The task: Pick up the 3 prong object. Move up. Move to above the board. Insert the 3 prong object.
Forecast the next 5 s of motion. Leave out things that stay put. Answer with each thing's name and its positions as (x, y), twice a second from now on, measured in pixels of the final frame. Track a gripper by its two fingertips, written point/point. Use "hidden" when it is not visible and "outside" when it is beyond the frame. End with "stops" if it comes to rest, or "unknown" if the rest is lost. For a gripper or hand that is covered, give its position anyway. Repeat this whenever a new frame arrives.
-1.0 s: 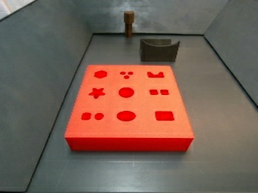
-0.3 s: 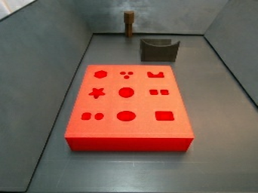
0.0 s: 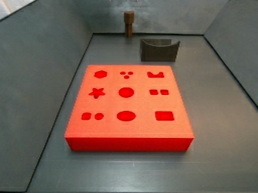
brown three-prong peg: (129, 23) (129, 23) (129, 23) (129, 23) (129, 23) (129, 23) (129, 23) (130, 23) (132, 21) (134, 15) (132, 6)
gripper: (137, 2)/(114, 2) (145, 8)/(124, 8) (148, 11)/(128, 11) (148, 12)/(129, 12) (147, 11)/(128, 10) (143, 10)/(123, 9) (140, 20)/(121, 19) (135, 19)/(126, 19) (137, 17)/(129, 17) (139, 10)/(130, 10) outside

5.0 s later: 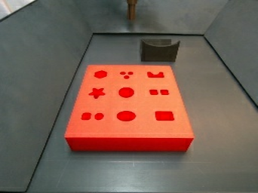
brown three-prong peg: (132, 6) (130, 2) hidden hidden hidden hidden hidden (129, 2) (128, 5) (129, 14) (130, 28)
gripper: outside outside outside outside outside outside outside outside outside outside (142, 21)/(124, 20)

